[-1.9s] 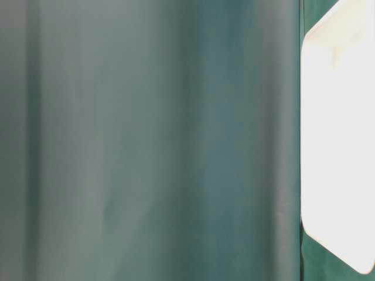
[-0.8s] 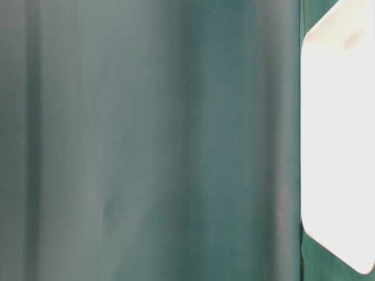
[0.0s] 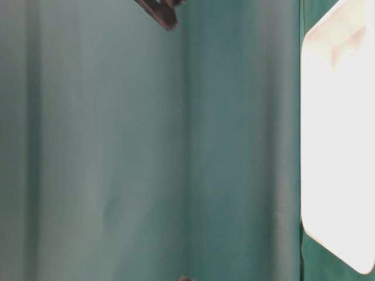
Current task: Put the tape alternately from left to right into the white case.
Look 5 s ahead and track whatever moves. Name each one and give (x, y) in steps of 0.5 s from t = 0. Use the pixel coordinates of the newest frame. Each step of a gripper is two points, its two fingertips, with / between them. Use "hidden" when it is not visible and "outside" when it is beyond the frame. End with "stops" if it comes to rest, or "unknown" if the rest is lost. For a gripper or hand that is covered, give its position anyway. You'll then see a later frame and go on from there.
right gripper: (173, 28)/(185, 2) (235, 66)/(254, 46) (255, 84)/(278, 66) (267, 87)/(294, 63) (286, 100)/(319, 72) (324, 147)/(347, 122) (363, 194)/(374, 173) (374, 243)/(374, 217) outside outside outside
left gripper: (185, 278)/(193, 280) (247, 254)/(252, 278) (268, 252)/(279, 275) (268, 252)/(279, 275) (268, 252)/(279, 275) (268, 252)/(279, 275) stops

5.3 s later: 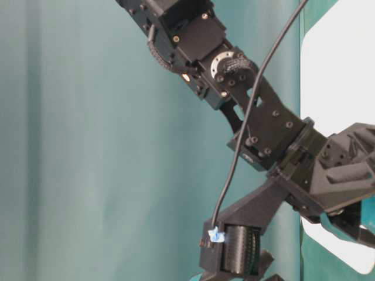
teal tape roll: hidden hidden hidden (346, 219) (324, 201) (322, 201) (342, 197) (359, 195) stops
right gripper: outside outside outside (351, 226)/(367, 225) (327, 209)/(343, 209) (325, 209)/(341, 208) (320, 207)/(346, 208) (317, 206)/(353, 210) (315, 202)/(355, 200) (310, 179)/(354, 169) (299, 146)/(342, 127)

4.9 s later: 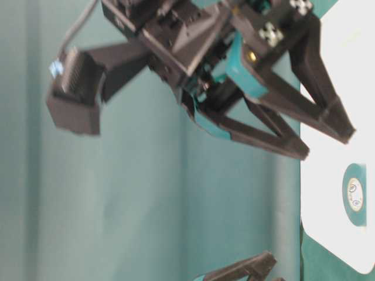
right gripper: (306, 155)/(350, 138) (274, 113)/(311, 87) (275, 102)/(313, 74) (275, 102)/(313, 74) (277, 101)/(315, 73) (279, 100)/(317, 72) (281, 100)/(320, 71) (286, 100)/(326, 71) (289, 100)/(329, 70) stops
left gripper: (273, 256)/(282, 279) (276, 258)/(285, 280) (278, 260)/(288, 280) (278, 261)/(289, 280) outside outside outside outside outside outside outside

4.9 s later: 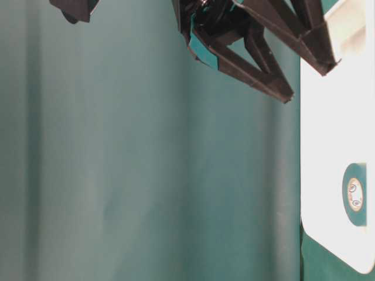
white tape roll: hidden hidden (362, 275) (323, 253) (295, 225) (292, 206) (299, 201) (314, 196) (330, 190) (335, 188) (335, 188)
right gripper: (289, 100)/(329, 70) (289, 100)/(329, 70) (289, 100)/(330, 70) (299, 99)/(341, 70) (301, 98)/(343, 70) (301, 98)/(343, 70) (302, 98)/(344, 70) (305, 98)/(348, 69) (309, 98)/(353, 69) stops
left gripper: outside outside outside (300, 246)/(306, 251) (285, 223)/(290, 226) (283, 206)/(288, 208) (288, 202)/(292, 203) (285, 201)/(292, 200) (282, 200)/(292, 198) (279, 212)/(295, 215) (286, 229)/(309, 247)

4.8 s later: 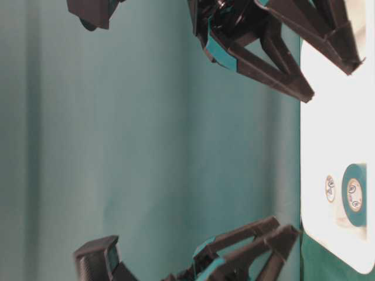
right gripper: (310, 98)/(354, 69) (310, 98)/(354, 69) (310, 98)/(354, 69) (310, 98)/(354, 69) (323, 72)/(356, 62) (334, 52)/(357, 57) outside outside outside outside outside
left gripper: (277, 221)/(296, 229) (298, 240)/(324, 269) (304, 245)/(333, 279) (305, 246)/(335, 280) (305, 246)/(335, 280) (306, 246)/(335, 280) (306, 246)/(335, 280) (308, 248)/(336, 280) (313, 252)/(342, 280) stops

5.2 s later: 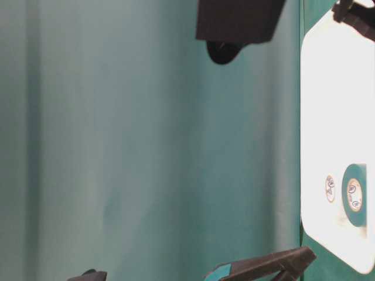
yellow tape roll: hidden hidden hidden hidden (363, 40) (348, 41) (332, 43) (331, 45) (358, 54) (358, 60) (358, 60)
right gripper: outside outside outside outside (340, 59)/(354, 46) (326, 56)/(338, 46) (311, 53)/(322, 47) (302, 50)/(315, 45) (298, 45)/(325, 40) (299, 41)/(325, 35) (298, 26)/(319, 15)

